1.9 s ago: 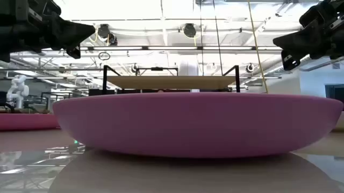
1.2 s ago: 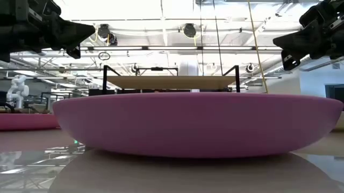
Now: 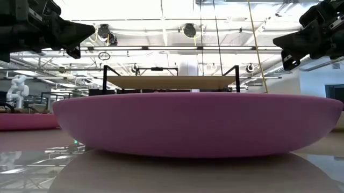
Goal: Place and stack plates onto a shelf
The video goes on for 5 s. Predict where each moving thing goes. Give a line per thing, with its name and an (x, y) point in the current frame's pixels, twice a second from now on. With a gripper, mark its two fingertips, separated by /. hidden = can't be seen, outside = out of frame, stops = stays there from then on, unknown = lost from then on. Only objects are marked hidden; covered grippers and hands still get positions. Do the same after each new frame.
robot's right gripper: (274, 50)/(274, 50) (274, 50)/(274, 50) (274, 50)/(274, 50) (274, 50)/(274, 50) (273, 41)/(273, 41) (276, 5)/(276, 5) (274, 13)/(274, 13) (258, 41)/(258, 41) (252, 61)/(252, 61) (258, 76)/(257, 76) (268, 76)/(261, 80)

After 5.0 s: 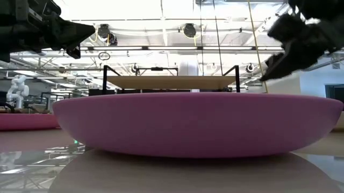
beige plate: (309, 121) (309, 121) (309, 121) (309, 121) hidden (263, 96) (243, 62) (217, 29) (204, 53) (200, 66) (199, 60)
robot's right gripper: (268, 76)/(261, 80) (284, 86)/(275, 90) (289, 107)/(281, 109) (288, 118)/(280, 118) (289, 120)/(286, 121) (286, 96)/(285, 96) (262, 31)/(262, 31) (218, 2)/(218, 2) (200, 47)/(200, 47) (197, 61)/(197, 61) (200, 52)/(200, 52)

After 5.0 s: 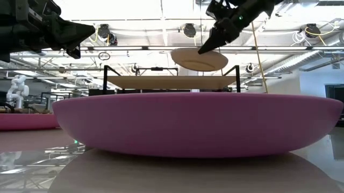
beige plate: (199, 60) (199, 68) stops
robot's left gripper: (94, 30)/(93, 29) (94, 30)/(93, 29) (94, 30)/(93, 29) (94, 30)/(93, 29) (94, 30)/(93, 29) (94, 30)/(93, 29) (93, 20)/(92, 20) (89, 5)/(89, 5) (92, 10)/(92, 9) (107, 14)/(107, 14) (100, 61)/(100, 61)
robot's right gripper: (200, 54)/(200, 54) (198, 70)/(198, 70) (196, 67)/(195, 66) (207, 18)/(205, 22) outside/(238, 7) outside/(245, 3) (252, 0)/(243, 9) outside/(243, 8) (252, 2)/(243, 11) (249, 5)/(241, 13) (250, 11)/(242, 19)

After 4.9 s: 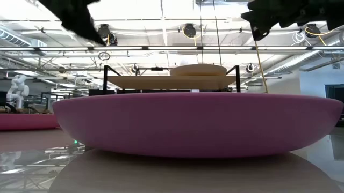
robot's left gripper: (106, 46)/(106, 46) (80, 85)/(80, 85) (74, 96)/(73, 96) (74, 98)/(70, 97) (54, 107)/(52, 106) (46, 130)/(45, 131) (41, 106)/(39, 106) (39, 102)/(38, 103) (36, 125)/(34, 127) (46, 100)/(44, 95) (26, 125)/(27, 124)
robot's right gripper: (249, 9)/(242, 17) (250, 13)/(242, 20) (250, 13)/(242, 20) (247, 18)/(240, 25) (246, 19)/(240, 26) (246, 20)/(240, 28) (246, 20)/(240, 27) (247, 24)/(241, 32) stops

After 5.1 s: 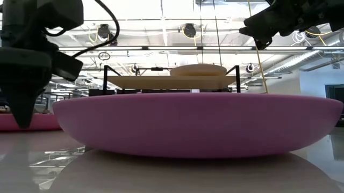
pink plate: (27, 122) (42, 114) (147, 21) (180, 20) (190, 45) (196, 70) stops
robot's left gripper: (25, 129)/(25, 129) (47, 113)/(46, 113) (130, 21)/(130, 21) (172, 21)/(172, 21) (194, 53)/(194, 54) (190, 45)/(190, 49) outside outside (128, 11)/(129, 2) stops
robot's right gripper: (246, 25)/(240, 32) (245, 25)/(240, 32) (245, 23)/(239, 30) (244, 18)/(238, 25) (244, 20)/(239, 28) (245, 21)/(239, 28) (246, 25)/(240, 32) (246, 25)/(240, 32) (247, 30)/(242, 36) (245, 38)/(243, 43) (262, 67)/(260, 68)

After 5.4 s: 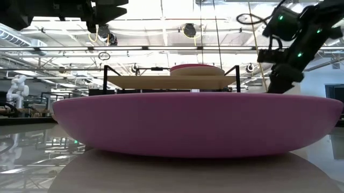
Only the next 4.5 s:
pink plate: hidden hidden hidden hidden (246, 62) (215, 42) (194, 54) (194, 63) (196, 65) (197, 66)
robot's left gripper: (126, 9)/(127, 1) (126, 10)/(127, 1) (126, 11)/(128, 4) (126, 11)/(128, 3) (126, 11)/(128, 3) (127, 15)/(130, 8) stops
robot's right gripper: (265, 100)/(265, 99) (264, 120)/(265, 117) (264, 123)/(264, 122) (258, 105)/(258, 105) (242, 48)/(242, 48) (208, 23)/(208, 23) (187, 55)/(187, 55) (193, 63)/(193, 63) (192, 63)/(193, 61) (195, 46)/(196, 45)

